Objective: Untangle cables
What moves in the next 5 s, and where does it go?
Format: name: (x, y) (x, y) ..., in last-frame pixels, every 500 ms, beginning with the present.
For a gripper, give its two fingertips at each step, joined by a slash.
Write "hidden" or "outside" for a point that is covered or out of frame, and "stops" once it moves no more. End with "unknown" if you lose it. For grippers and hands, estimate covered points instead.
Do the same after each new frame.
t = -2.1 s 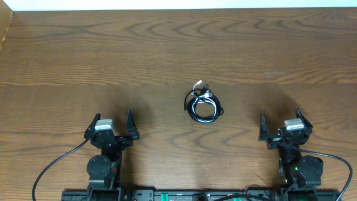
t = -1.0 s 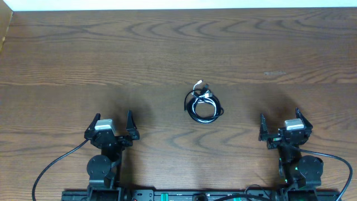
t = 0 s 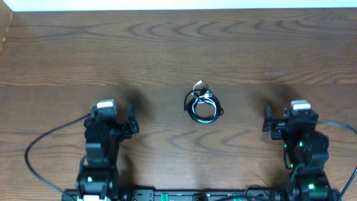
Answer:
white cable: (204, 104) (204, 104) (204, 104) (204, 104) (206, 105) (210, 96) (215, 88) (221, 89) (224, 90) (219, 86) (217, 89)
long black cable: (205, 107) (205, 107) (205, 107) (205, 107) (206, 108) (211, 100) (215, 92) (217, 92) (209, 94) (199, 88) (209, 89)
short black cable: (203, 105) (203, 105) (203, 105) (203, 105) (205, 106) (209, 99) (214, 90) (214, 91) (201, 94) (193, 88) (205, 89)
robot's left gripper: (100, 110)/(129, 107) (94, 108)/(124, 101) (102, 97)/(132, 91) (148, 86)/(175, 86) (188, 105)/(199, 108) (199, 85)/(200, 85) (205, 74)/(206, 74) (215, 79)/(215, 79) (167, 88)/(168, 88) (125, 80)/(126, 79) (180, 74)/(195, 74)
robot's right gripper: (266, 105)/(298, 103) (252, 97)/(281, 89) (254, 91)/(282, 85) (232, 90)/(260, 82) (249, 85)/(278, 90) (229, 94)/(254, 94) (217, 89)/(237, 90) (231, 82)/(231, 82) (272, 89)/(272, 89) (303, 93)/(303, 93) (243, 74)/(259, 75)

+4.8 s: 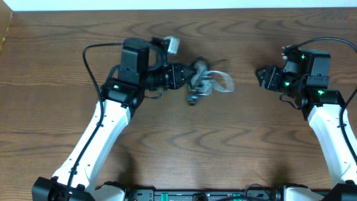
white cable: (210, 83) (229, 99) (237, 106) (239, 105) (233, 93) (224, 82) (219, 97) (204, 95) (198, 95) (198, 96) (195, 94)
long black cable: (199, 82) (223, 100) (232, 108) (233, 102) (231, 91) (226, 85) (222, 96) (221, 97) (218, 105) (217, 109) (218, 109)
short black cable: (196, 82) (218, 99) (228, 106) (228, 100) (226, 89) (218, 82) (191, 90) (171, 90) (174, 93) (184, 96) (184, 96)
robot's left gripper: (193, 70)/(194, 70) (157, 85)/(178, 83) (202, 109)/(221, 114) (216, 109)/(217, 109) (226, 80)/(227, 80) (221, 76)/(222, 76) (127, 82)/(128, 82) (104, 69)/(105, 69) (154, 72)/(155, 72) (173, 81)/(174, 81) (168, 84)/(169, 84)
robot's right gripper: (255, 71)/(268, 74) (249, 87)/(266, 88) (264, 88)/(284, 93) (260, 89)/(281, 94) (235, 94)/(254, 94) (236, 93)/(236, 93) (299, 100)/(299, 100) (326, 104)/(326, 104) (259, 72)/(274, 75) (211, 86)/(228, 79) (206, 88)/(206, 88)

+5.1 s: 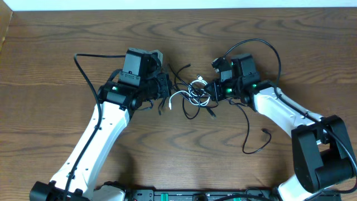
white cable: (195, 93) (262, 49) (273, 77) (282, 90) (284, 95) (243, 69) (245, 71) (237, 72) (229, 73) stops
long black cable: (218, 109) (226, 92) (204, 96) (204, 96) (205, 99) (210, 99) stops
short black cable: (184, 96) (192, 82) (158, 89) (158, 89) (161, 91) (174, 94) (173, 97) stops
robot's left gripper: (168, 84)/(169, 83) (156, 86)/(157, 86) (107, 86)/(108, 85) (102, 86)/(103, 85) (106, 83)/(107, 83) (145, 87)/(146, 86) (146, 97)/(146, 96) stops
robot's right gripper: (205, 88)/(205, 88) (290, 27)/(290, 27) outside outside outside (265, 58)/(280, 58) (187, 82)/(199, 73) (191, 91)/(191, 91) (193, 71)/(212, 63) (223, 72)/(242, 80) (223, 81)/(226, 82)

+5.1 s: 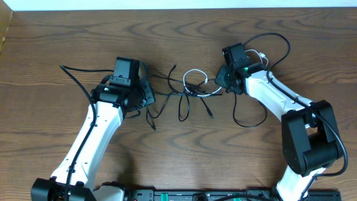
white cable: (228, 75) (253, 73) (295, 71) (309, 76) (323, 82) (332, 83) (333, 79) stops
long black cable: (209, 99) (209, 99) (209, 99) (209, 99) (209, 99) (209, 99) (209, 99) (208, 98) (203, 98) (194, 100) (194, 100)
robot's left gripper: (146, 97)/(147, 96) (146, 96)/(147, 96) (146, 96)/(147, 96) (146, 96)/(147, 96) (146, 96)/(147, 96) (146, 96)/(147, 96) (146, 95)/(147, 95) (146, 96)/(147, 95) (138, 93)/(139, 92) (125, 89)/(144, 81) (176, 107)/(195, 112)
robot's right gripper: (224, 80)/(224, 80) (279, 45)/(279, 45) (337, 55)/(337, 55) outside (356, 65)/(356, 65) (330, 70)/(352, 77) (215, 77)/(227, 74) (197, 93)/(208, 97) (245, 57)/(245, 57) (306, 62)/(306, 62) (270, 77)/(273, 79)

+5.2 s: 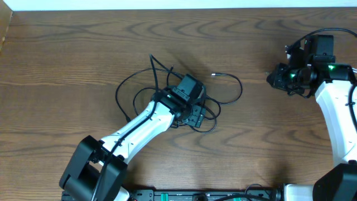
white cable: (332, 79) (332, 79) (332, 79) (334, 79) (337, 79) (340, 79) (330, 82) (323, 84) (321, 83) stops
long black cable: (194, 100) (203, 100) (210, 103) (218, 102) (229, 95) (240, 88) (236, 99) (241, 101) (258, 90) (274, 79) (286, 74)
short black cable: (165, 95) (172, 96) (191, 91) (185, 92) (159, 98) (134, 104) (151, 111) (157, 111) (146, 103) (135, 94) (135, 91)
robot's left gripper: (181, 110)/(199, 118) (194, 116)/(194, 116) (205, 52)/(206, 52) (188, 53)/(189, 53) (148, 89)/(149, 89) (29, 86)/(30, 85) (75, 72)/(76, 71) (119, 90)/(120, 89) (119, 91)/(120, 90) (67, 75)/(68, 75) (52, 71)/(53, 70)
robot's right gripper: (268, 79)/(271, 80) (259, 80)/(263, 81) (226, 79)/(231, 78) (206, 101)/(211, 99) (312, 18)/(312, 18) outside outside (237, 79)/(251, 78) (204, 100)/(217, 107) (298, 37)/(298, 37) (340, 32)/(340, 32)

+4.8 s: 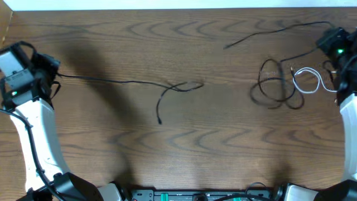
white cable: (319, 83) (321, 81) (322, 80) (327, 79) (337, 79) stops
long black cable: (284, 73) (288, 76) (291, 80) (302, 79) (317, 84) stops
short black cable: (128, 88) (145, 96) (162, 104) (172, 108) (172, 108) (172, 108) (179, 108) (205, 111) (195, 117) (185, 123) (178, 127)
robot's left gripper: (47, 65)/(48, 64) (114, 75)/(115, 75) (127, 84)/(147, 80) (126, 87)/(147, 82) (100, 87)/(121, 80) (74, 108)/(94, 92) (75, 112)/(95, 96) stops
robot's right gripper: (330, 30)/(330, 30) (350, 67)/(351, 68) (288, 79)/(303, 83) (346, 60)/(346, 60) (254, 52)/(277, 48) (175, 104)/(197, 103) (188, 109)/(190, 110) (213, 94)/(213, 94) (170, 121)/(178, 114) (175, 128)/(186, 120) (175, 127)/(181, 107)

